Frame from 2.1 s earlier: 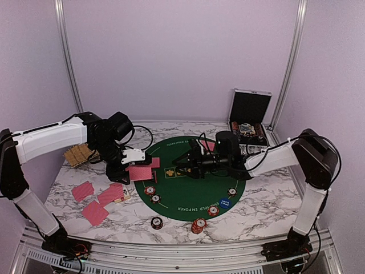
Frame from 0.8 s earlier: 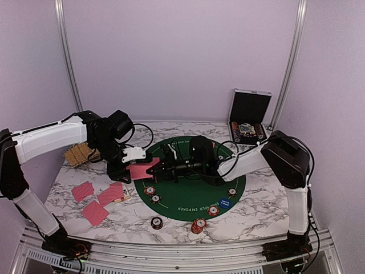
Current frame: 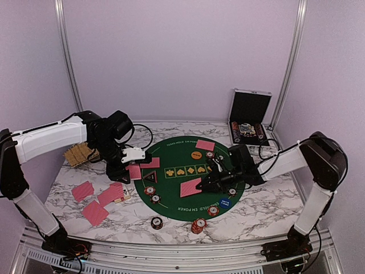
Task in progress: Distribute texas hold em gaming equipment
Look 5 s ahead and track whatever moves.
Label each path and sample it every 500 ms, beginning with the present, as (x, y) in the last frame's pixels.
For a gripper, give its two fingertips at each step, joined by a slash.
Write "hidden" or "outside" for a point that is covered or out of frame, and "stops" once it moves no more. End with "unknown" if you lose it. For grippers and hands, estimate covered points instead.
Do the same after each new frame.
red-backed playing card: (191, 187) (197, 196) stops
red-backed playing card: (133, 172) (133, 172) (134, 170) (136, 166) (137, 166) (137, 166) (137, 166) (138, 167) (141, 166) (143, 166) (145, 165)
robot's right gripper: (197, 187)/(197, 187) (204, 198)/(205, 199) (198, 176)/(207, 182) (156, 168)/(163, 177) (139, 164)/(145, 174) (130, 167)/(136, 177) (129, 169)/(135, 176) (135, 167)/(140, 173) (142, 165)/(144, 168) (146, 162)/(148, 164) (150, 160)/(150, 160)

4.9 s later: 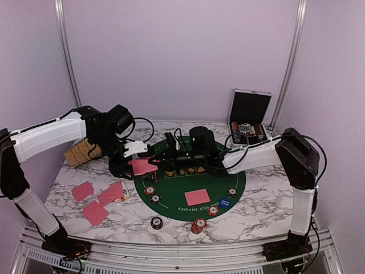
red-backed playing card: (144, 166) (155, 160) (161, 156) (159, 157) (156, 159) (157, 160) (154, 162) stops
robot's right gripper: (150, 161)/(150, 161) (161, 153)/(161, 153) (164, 153)/(164, 153) (154, 154)/(154, 154) (156, 153)/(162, 157) (160, 152)/(171, 158) (156, 156)/(167, 161) (164, 162)/(175, 166) (188, 187)/(199, 191) (186, 182)/(197, 185) (149, 170)/(158, 178)

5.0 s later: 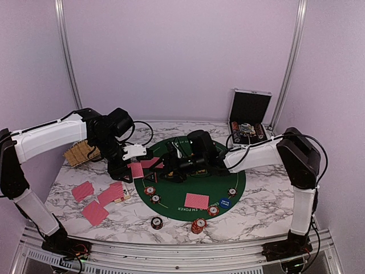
robot's right gripper: (150, 170)/(159, 177) (140, 168)/(146, 178) (133, 169)/(139, 179) (128, 169)/(135, 179) (134, 168)/(138, 177) (140, 167)/(143, 173) (138, 162)/(142, 171) (128, 169)/(132, 179) (133, 167)/(136, 176) (143, 163)/(145, 170) (147, 161)/(148, 165)

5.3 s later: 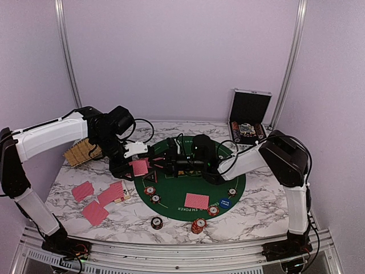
red-backed playing card: (139, 167) (139, 167) (139, 167) (139, 167) (139, 167) (139, 167) (139, 167) (140, 167) (151, 162) (182, 147) (202, 133)
robot's right gripper: (149, 160)/(150, 164) (146, 164)/(147, 168) (145, 167)/(146, 168) (148, 168)/(148, 168) (147, 167)/(148, 170) (146, 168)/(147, 171) (145, 170)/(145, 171) (148, 170)/(148, 170) (164, 163)/(164, 163) (194, 147)/(194, 147) (208, 135)/(208, 135)

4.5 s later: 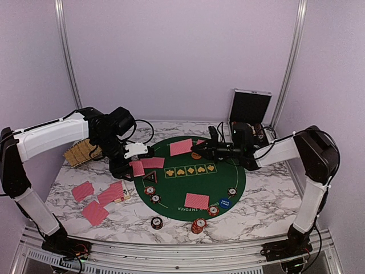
red-backed playing card: (181, 147) (202, 133) (202, 139) (203, 144) stops
red-backed playing card: (136, 168) (136, 168) (136, 168) (136, 168) (136, 168) (137, 168) (137, 168) (138, 168) (140, 167) (143, 166) (148, 165)
robot's right gripper: (192, 148)/(192, 148) (208, 134)/(208, 134) (208, 142)/(209, 143) (210, 137)/(218, 143) (179, 154)/(185, 163) (149, 169)/(155, 178) (133, 169)/(138, 179) (128, 170)/(134, 180) (133, 168)/(139, 178) (142, 165)/(144, 170) (149, 163)/(151, 168)

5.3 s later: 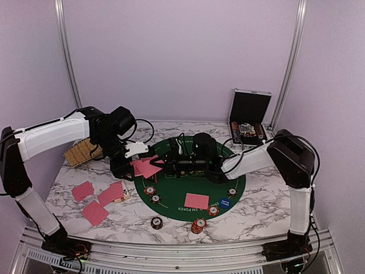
red-backed playing card: (150, 166) (173, 169) (191, 194) (203, 195) (206, 198) (205, 198) stops
robot's right gripper: (151, 162)/(152, 163) (176, 164)/(176, 164) (190, 191)/(190, 191) (196, 191)/(204, 194) (197, 190)/(209, 193) (196, 193)/(213, 192) (196, 197)/(215, 190) (199, 194)/(215, 188) (192, 184)/(204, 183) (192, 185)/(203, 184) (195, 185)/(206, 185)

